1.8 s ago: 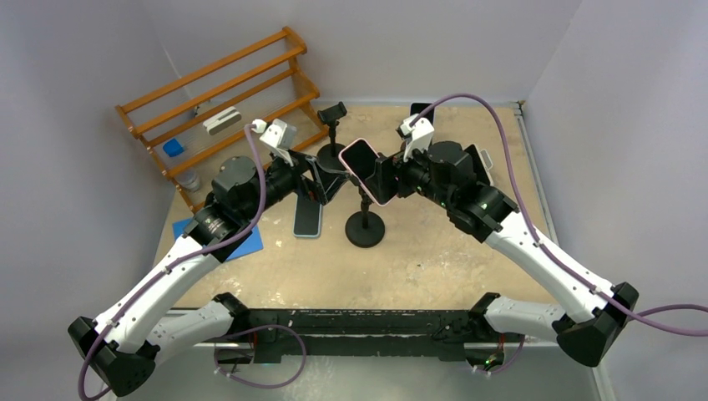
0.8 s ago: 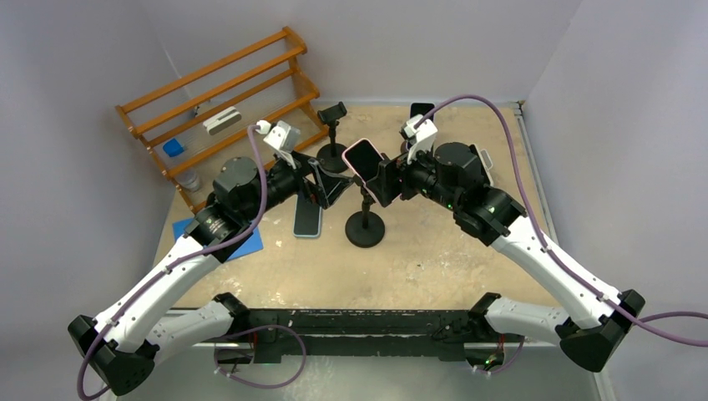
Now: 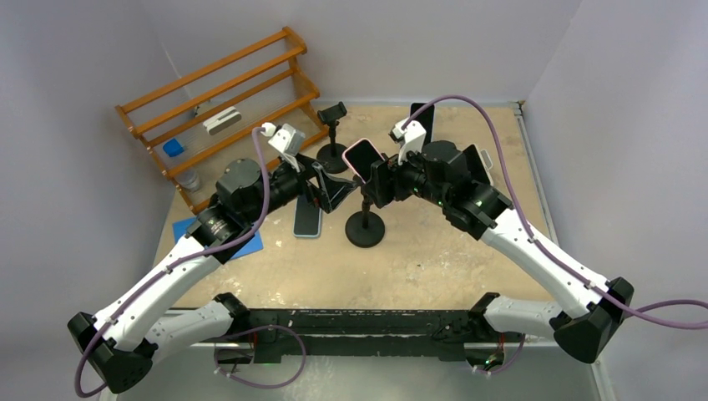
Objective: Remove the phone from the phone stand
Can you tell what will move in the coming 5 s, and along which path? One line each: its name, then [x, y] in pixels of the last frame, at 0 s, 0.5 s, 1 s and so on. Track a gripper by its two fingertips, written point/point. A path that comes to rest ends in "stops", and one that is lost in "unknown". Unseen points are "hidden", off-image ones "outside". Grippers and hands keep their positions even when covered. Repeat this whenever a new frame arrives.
robot's left gripper: [331, 164]/[356, 183] [334, 167]/[359, 184] [335, 168]/[360, 184] [337, 169]/[362, 186] [340, 172]/[364, 186] [345, 180]/[365, 183] [351, 178]/[363, 176] [359, 181]/[367, 178] stops

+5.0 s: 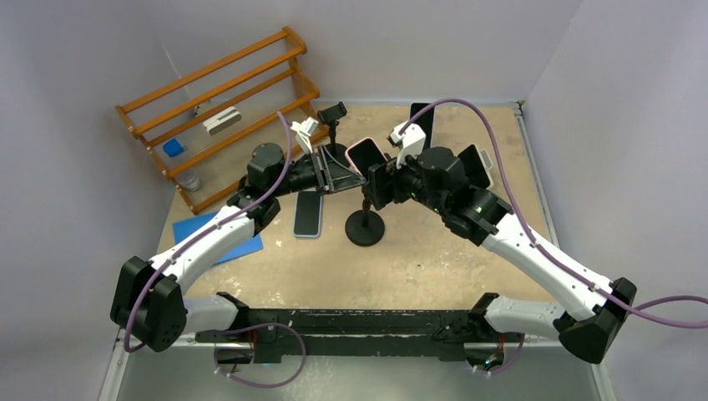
robot's right gripper: [366, 185]/[396, 167] [374, 173]/[407, 153] [366, 182]/[396, 161] [363, 185]/[392, 163] [361, 186]/[388, 166] [361, 186]/[389, 165] [360, 187]/[388, 166] [362, 194]/[388, 171] stops

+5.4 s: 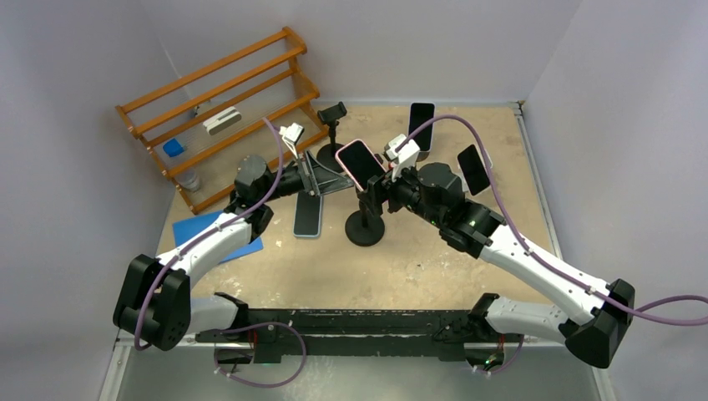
pink-cased phone: [364, 171] [363, 173] [362, 175] [366, 170] [371, 161] [365, 150] [351, 144] [349, 143] [346, 145] stops
robot's left gripper: [351, 183]/[352, 182] [349, 184]/[350, 184] [352, 181]/[353, 181] [352, 182]/[354, 182] [346, 187]/[351, 185] [314, 159]/[324, 165] [308, 148]/[320, 161] [319, 147]/[327, 155] [323, 140]/[329, 144] [330, 142]/[334, 143] [333, 143]/[335, 144]
robot's right gripper: [362, 191]/[385, 174] [362, 195]/[384, 179] [361, 198]/[382, 181] [365, 196]/[386, 179] [369, 190]/[390, 171] [368, 168]/[392, 147] [338, 168]/[366, 149] [337, 167]/[367, 150] [332, 170]/[364, 154] stops

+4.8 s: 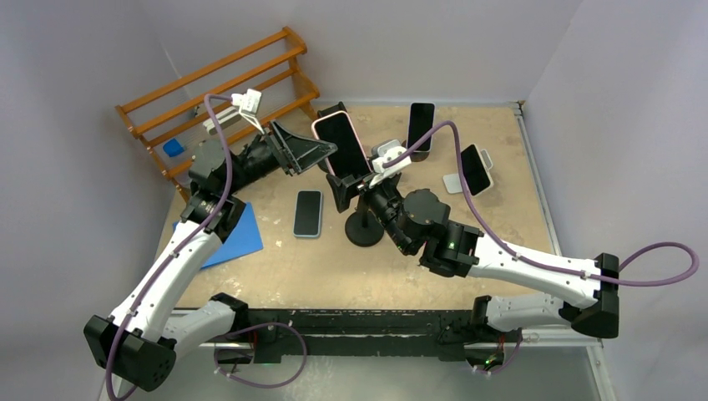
pink-cased phone: [342, 147] [341, 149] [340, 150] [339, 151] [325, 159] [302, 176] [304, 207] stops
black round-base clamp phone stand: [366, 205] [366, 205] [366, 205] [366, 205] [366, 205] [366, 205] [366, 205] [366, 205] [366, 205] [367, 201] [368, 182]
robot's left gripper: [332, 143]/[335, 144] [334, 144]/[336, 144] [335, 146]/[336, 146] [332, 144]/[333, 144] [320, 145]/[321, 146] [292, 168]/[295, 169] [298, 201]/[301, 202] stops
robot's right gripper: [329, 173]/[360, 157] [329, 173]/[360, 157] [331, 174]/[362, 158] [325, 178]/[360, 157] [337, 181]/[373, 157] [365, 211]/[394, 186] [360, 211]/[385, 198] [352, 197]/[376, 188] [350, 186]/[369, 179] [353, 183]/[364, 179] [352, 155]/[365, 151]

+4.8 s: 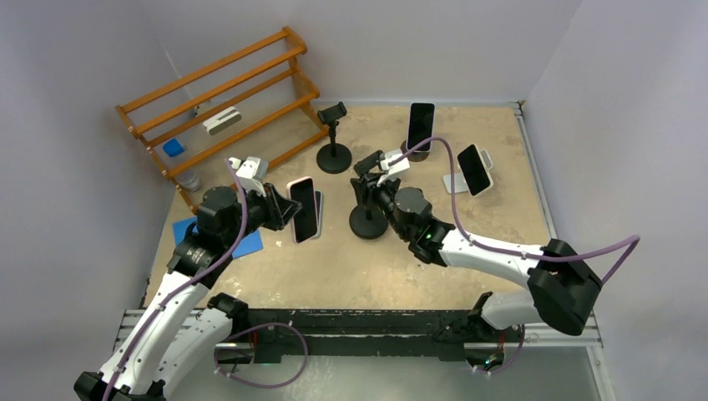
pink-cased phone: [302, 209] [302, 210] [303, 211] [304, 212] [304, 212] [304, 212] [309, 214] [314, 218] [325, 229] [330, 237] [330, 236]
black round-base clamp phone stand: [368, 197] [367, 164] [367, 147] [369, 135] [370, 131] stops
robot's left gripper: [297, 202]/[300, 203] [297, 204]/[300, 204] [297, 204]/[300, 204] [299, 204]/[302, 205] [299, 204]/[302, 205] [299, 204]/[302, 205] [298, 204]/[301, 205] [304, 207]/[306, 209] [323, 223]/[324, 226] stops
robot's right gripper: [353, 177]/[365, 173] [354, 138]/[366, 135] [351, 126]/[362, 124] [357, 112]/[369, 111] [357, 109]/[368, 107] [353, 110]/[377, 108] [361, 102]/[390, 100] [371, 129]/[396, 118] [359, 234]/[358, 212] [346, 244]/[342, 225] [337, 241]/[333, 234]

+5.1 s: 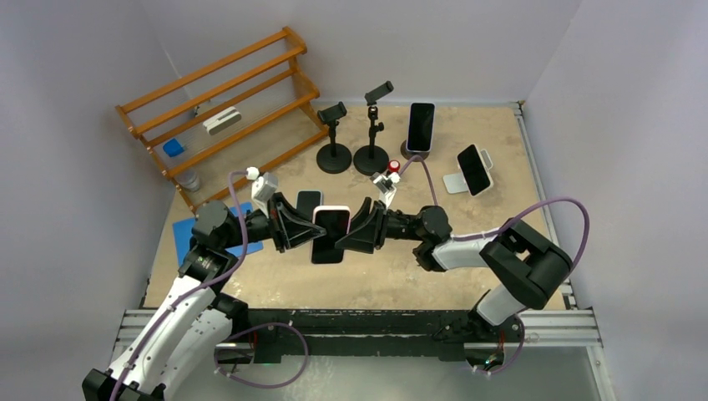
pink-cased phone: [330, 235] [331, 235] [332, 234] [334, 226] [337, 218] [337, 213] stops
robot's left gripper: [325, 226]/[326, 229] [326, 226]/[326, 229] [325, 220]/[327, 226] [307, 202]/[323, 215] [291, 197]/[312, 206] stops
robot's right gripper: [335, 242]/[332, 235] [331, 241]/[329, 236] [332, 237]/[331, 236] [339, 212]/[339, 210] [340, 219]/[342, 219] [338, 215]/[339, 215] stops

